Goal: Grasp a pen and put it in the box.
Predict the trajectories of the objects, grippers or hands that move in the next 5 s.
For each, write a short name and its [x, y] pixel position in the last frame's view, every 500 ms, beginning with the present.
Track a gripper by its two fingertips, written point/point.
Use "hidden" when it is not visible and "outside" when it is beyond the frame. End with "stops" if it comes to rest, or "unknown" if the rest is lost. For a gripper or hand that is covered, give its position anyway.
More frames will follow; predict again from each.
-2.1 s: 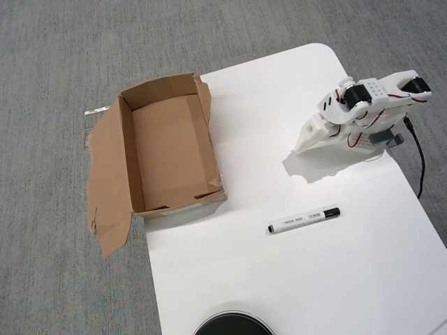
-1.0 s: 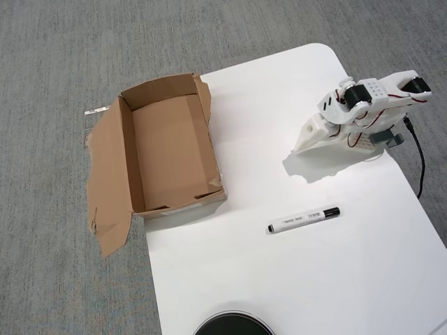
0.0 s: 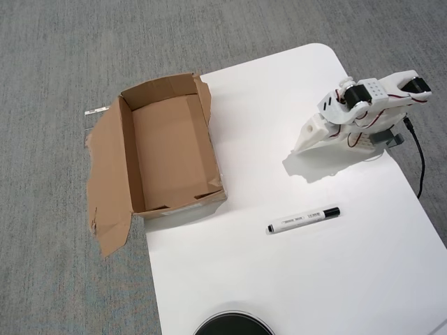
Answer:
gripper: [296, 149]/[296, 149] [296, 149]/[296, 149] [296, 149]/[296, 149] [296, 152]/[296, 152] [287, 150]/[287, 150] [281, 137]/[281, 137] [283, 178]/[283, 178] [310, 199]/[307, 197] [314, 201]/[302, 190] [310, 212]/[298, 201] [320, 216]/[307, 206]

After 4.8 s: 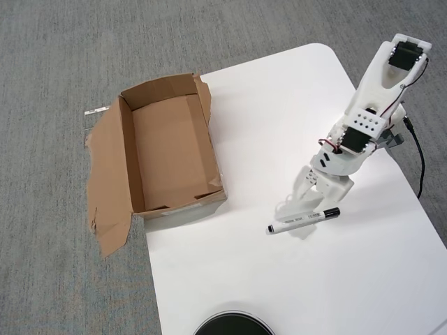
white marker pen with black cap: [304, 221] [304, 221] [304, 221] [304, 221] [302, 215] [303, 217] [302, 217] [304, 218] [307, 220] [258, 206] [201, 154]
gripper: [314, 214]/[302, 203] [321, 217]/[308, 207] [320, 241]/[306, 230] [303, 232]/[291, 221] [304, 226]/[293, 215] [305, 222]/[294, 211] [311, 223]/[300, 213] [312, 223]/[305, 217] [312, 224]/[309, 221] [265, 221]/[262, 218] [204, 161]/[204, 157]

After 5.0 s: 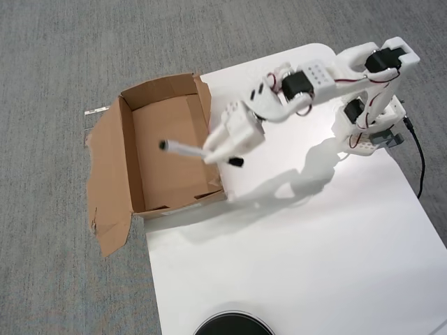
white marker pen with black cap: [201, 154] [179, 141] [181, 153] [185, 170] stops
gripper: [204, 161]/[204, 157] [180, 147]/[180, 143] [179, 157]/[180, 153] [180, 159]/[181, 144] [180, 159]/[181, 143] [172, 137]/[173, 121] [179, 110]/[178, 94] [225, 110]/[219, 90] [250, 123]/[242, 102] [258, 133]/[249, 114] [265, 145]/[264, 132]

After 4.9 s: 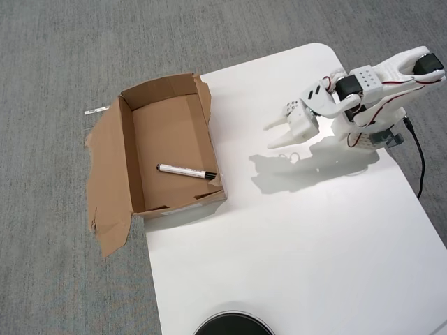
gripper: [265, 146]/[262, 131] [266, 146]/[273, 141] [270, 147]/[282, 150] [270, 146]/[280, 151] [270, 147]/[274, 149] [274, 148]/[274, 148] [273, 148]/[274, 148] [269, 144]/[270, 144] [289, 147]/[289, 147] [296, 145]/[297, 145] [296, 145]/[297, 145]

